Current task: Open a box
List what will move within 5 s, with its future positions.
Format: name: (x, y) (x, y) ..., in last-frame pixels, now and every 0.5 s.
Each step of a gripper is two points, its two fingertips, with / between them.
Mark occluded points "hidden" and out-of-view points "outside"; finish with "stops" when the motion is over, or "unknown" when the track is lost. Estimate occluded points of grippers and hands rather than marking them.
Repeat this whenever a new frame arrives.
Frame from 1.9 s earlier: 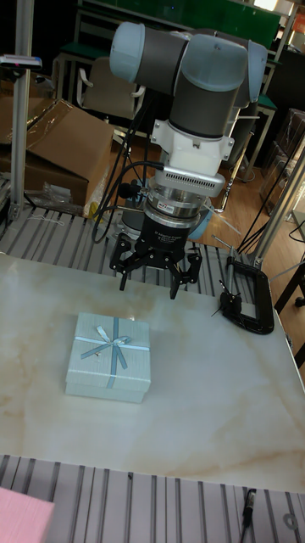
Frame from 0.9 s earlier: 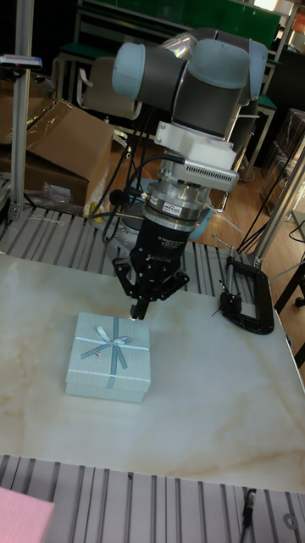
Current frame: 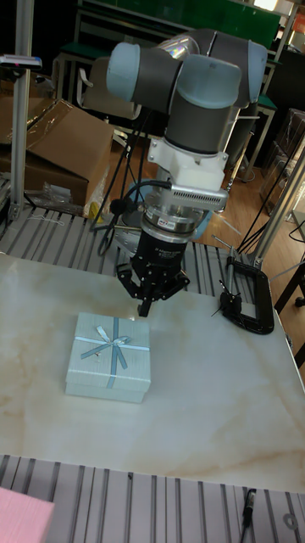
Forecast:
black two-finger gripper: (141, 314)/(144, 315) (140, 326)/(146, 326) (131, 337)/(149, 336) (117, 346)/(149, 341) (109, 354)/(140, 344) (101, 344)/(125, 331) (99, 338)/(119, 323) (102, 336)/(119, 322) (103, 343)/(120, 330) (107, 348)/(123, 336) (110, 346)/(119, 340)

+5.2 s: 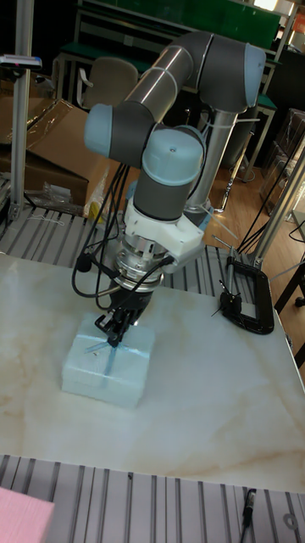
light blue lid with ribbon bow: (111, 352) (114, 342) (120, 331) (135, 330) (142, 336) (152, 344) (161, 352) (163, 366) (164, 380) (168, 395) (169, 397)
black two-finger gripper: (112, 344)/(117, 342) (118, 333)/(122, 330) (125, 320)/(128, 318) (135, 317)/(138, 315) (146, 322)/(149, 320) (154, 329)/(157, 327) (161, 337)/(165, 335) (166, 350)/(172, 348) (168, 361)/(178, 358) (161, 362)/(178, 356) (154, 349)/(166, 345)

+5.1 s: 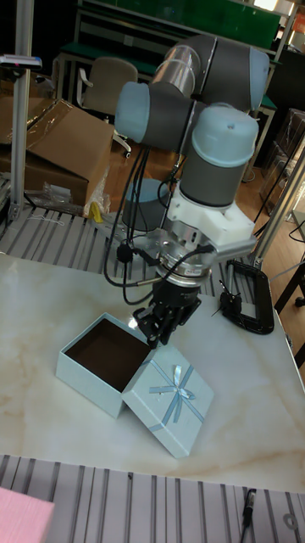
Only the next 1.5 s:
black two-finger gripper: (152, 346)/(164, 343) (140, 340)/(146, 339) (129, 332)/(132, 332) (120, 324)/(123, 324)

